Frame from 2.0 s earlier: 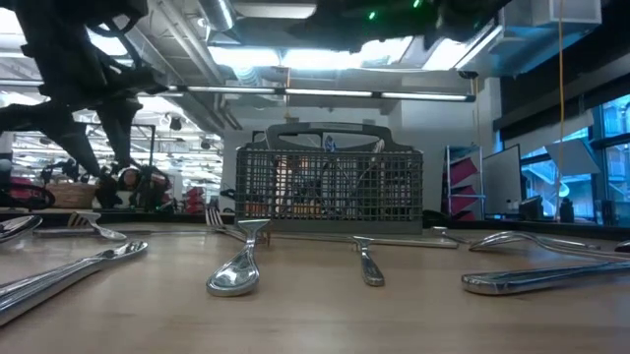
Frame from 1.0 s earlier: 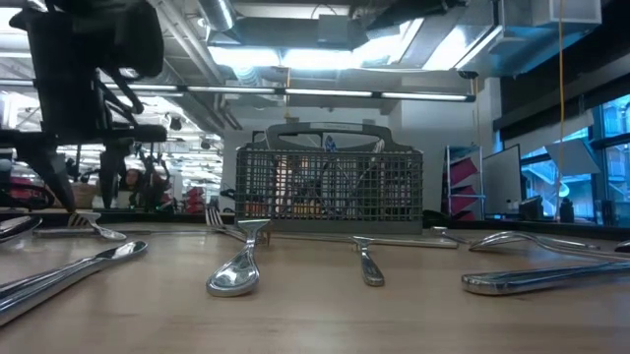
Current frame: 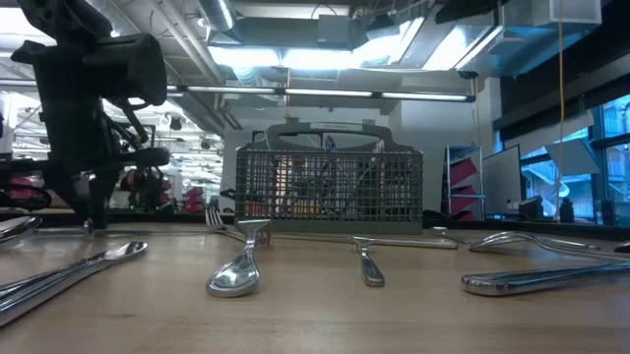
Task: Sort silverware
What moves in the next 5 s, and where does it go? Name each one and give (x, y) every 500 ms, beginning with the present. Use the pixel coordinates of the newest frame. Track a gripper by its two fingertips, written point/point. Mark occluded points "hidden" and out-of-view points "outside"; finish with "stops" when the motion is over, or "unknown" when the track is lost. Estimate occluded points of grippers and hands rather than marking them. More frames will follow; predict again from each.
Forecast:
gray cutlery basket: (329, 184) (329, 184) (329, 184) (329, 184) (329, 184) (329, 184) (329, 184) (329, 184) (329, 184) (326, 184) (315, 184)
silver fork: (90, 225) (189, 134) (249, 124) (285, 134) (287, 163) (285, 177) (285, 177) (285, 177) (285, 177) (283, 177) (274, 177)
robot's left gripper: (102, 233)/(104, 232) (212, 149)/(212, 148) (268, 95)/(268, 95) (287, 120)/(288, 119) (291, 135)/(298, 132) (291, 96)/(300, 90) (290, 72)/(298, 64) (287, 92)/(295, 82) (283, 99)/(291, 90) (278, 108)/(286, 100) (278, 108)/(286, 100)
robot's right gripper: (436, 19)/(436, 22) (454, 4)/(455, 7) (457, 4)/(458, 7) (453, 28)/(453, 31) (454, 49)/(454, 51) (454, 48)/(454, 51) (465, 73)/(467, 77) (443, 145)/(451, 148) (441, 220)/(451, 222) (435, 238)/(445, 239) (442, 241)/(444, 241)

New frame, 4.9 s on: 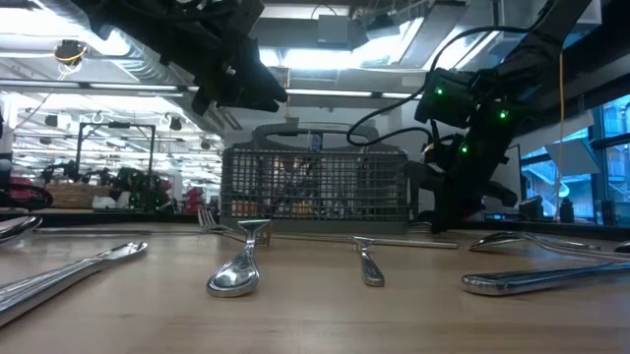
silver fork: (449, 232) (466, 215) (450, 186) (385, 137) (320, 88) (275, 112) (281, 131) (276, 157) (273, 169) stops
robot's left gripper: (279, 108)/(286, 100) (278, 108)/(286, 100) (277, 110)/(285, 101) (275, 103)/(282, 94) (274, 103)/(282, 94) (272, 106)/(281, 97) (271, 108)/(279, 99) (271, 109)/(279, 99) (271, 109)/(279, 98) (221, 143)/(233, 133) (117, 133)/(136, 116)
robot's right gripper: (442, 240)/(443, 240) (456, 232)/(457, 232) (447, 172)/(447, 172) (388, 81)/(388, 81) (321, 48)/(321, 48) (263, 84)/(263, 84) (272, 117)/(274, 117) (272, 119)/(276, 120) (282, 115)/(287, 115) (320, 50)/(325, 51) (355, 59)/(358, 60)

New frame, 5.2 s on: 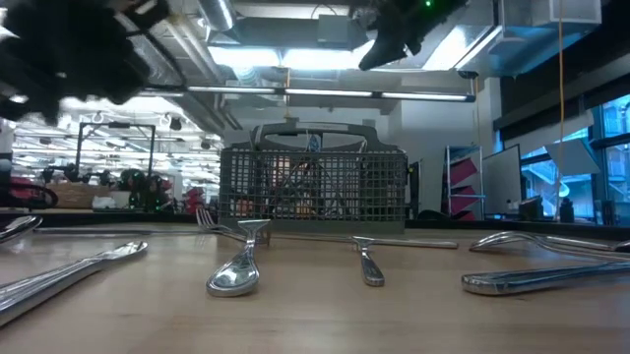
silver spoon: (14, 229) (14, 229) (14, 229) (16, 230) (25, 233) (26, 233) (30, 233) (65, 206) (241, 107) (331, 76) (342, 111)
robot's left gripper: (46, 119)/(73, 101) outside outside outside outside outside outside (70, 222)/(70, 221) (305, 69)/(306, 69) (317, 39)/(317, 38) (349, 99)/(350, 98)
robot's right gripper: (361, 68)/(364, 69) (363, 71)/(365, 72) (362, 71)/(364, 72) (363, 72)/(365, 73) (363, 72)/(365, 73) (367, 67)/(369, 68) (392, 26)/(394, 28) (414, 29)/(415, 31) (431, 45)/(433, 47) (437, 62)/(439, 63) (445, 76)/(447, 77)

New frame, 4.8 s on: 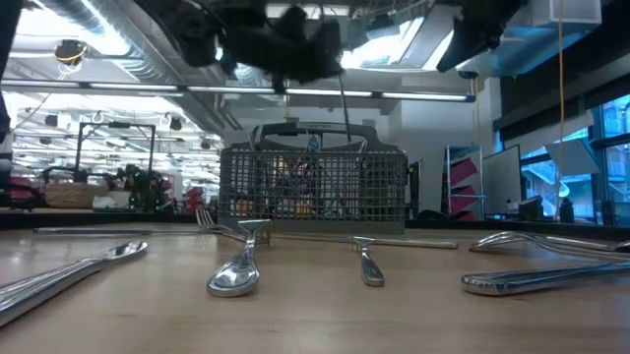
silver spoon: (343, 96) (342, 132) (338, 159) (330, 169) (325, 171) stops
large silver fork: (241, 261) (241, 261) (241, 261) (241, 261) (241, 261) (241, 261) (241, 261) (241, 261) (241, 261) (225, 253) (241, 181)
robot's left gripper: (342, 71)/(343, 71) (350, 128)/(351, 128) (347, 135)/(355, 134) (349, 112)/(359, 107) (367, 81)/(377, 72) (377, 87)/(384, 68) (268, 149)/(288, 115) (223, 207)/(252, 187) (238, 256)/(270, 238) (270, 248)/(279, 243) (293, 189)/(293, 188)
robot's right gripper: (439, 70)/(441, 71) (467, 90)/(471, 92) (483, 134)/(487, 136) (487, 135)/(489, 138) (484, 131)/(486, 135) (500, 100)/(496, 107) (517, 78)/(507, 87) (481, 114)/(473, 120) (466, 118)/(457, 123) (446, 128)/(437, 130) (412, 142)/(402, 141)

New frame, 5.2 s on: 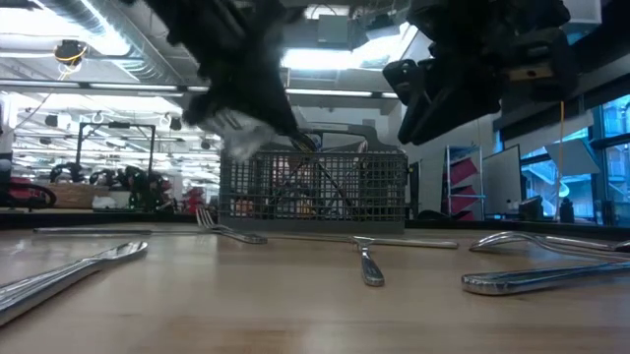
large silver fork: (258, 136) (258, 83) (267, 115) (277, 148) (283, 165) (291, 173) stops
robot's left gripper: (294, 130)/(294, 130) (258, 70)/(259, 70) (270, 98)/(270, 98) (279, 127)/(280, 127) (282, 128)/(291, 128) (281, 99)/(292, 98) (288, 50)/(298, 43) (259, 60)/(269, 50) (258, 61)/(268, 50) (258, 78)/(268, 69) (258, 79)/(268, 70)
robot's right gripper: (412, 142)/(402, 141) (411, 141)/(401, 141) (411, 141)/(401, 140) (412, 142)/(402, 141) (412, 142)/(402, 141) (412, 142)/(402, 141) (403, 126)/(391, 125) (382, 179)/(367, 173) (365, 211)/(352, 205) (346, 195)/(333, 189) (384, 218)/(346, 202)

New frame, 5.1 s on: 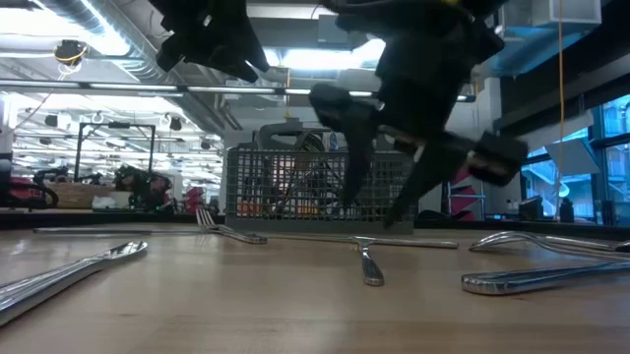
silver fork: (368, 262) (372, 262) (336, 250) (315, 227) (305, 188) (283, 109) (301, 121) (306, 136) (303, 148) (300, 160) (298, 172)
robot's left gripper: (258, 79)/(268, 70) (258, 78)/(268, 69) (258, 78)/(268, 69) (255, 77)/(266, 66) (246, 58)/(255, 43) (214, 54)/(223, 41) (195, 64)/(204, 53) stops
robot's right gripper: (384, 229)/(346, 212) (387, 270)/(358, 257) (371, 245)/(368, 244) (353, 224)/(352, 224) (343, 185)/(343, 185) (308, 101)/(308, 101) (324, 105)/(324, 105) (322, 117)/(322, 117) (310, 134)/(310, 134) (306, 132)/(296, 128) (302, 88)/(294, 79)

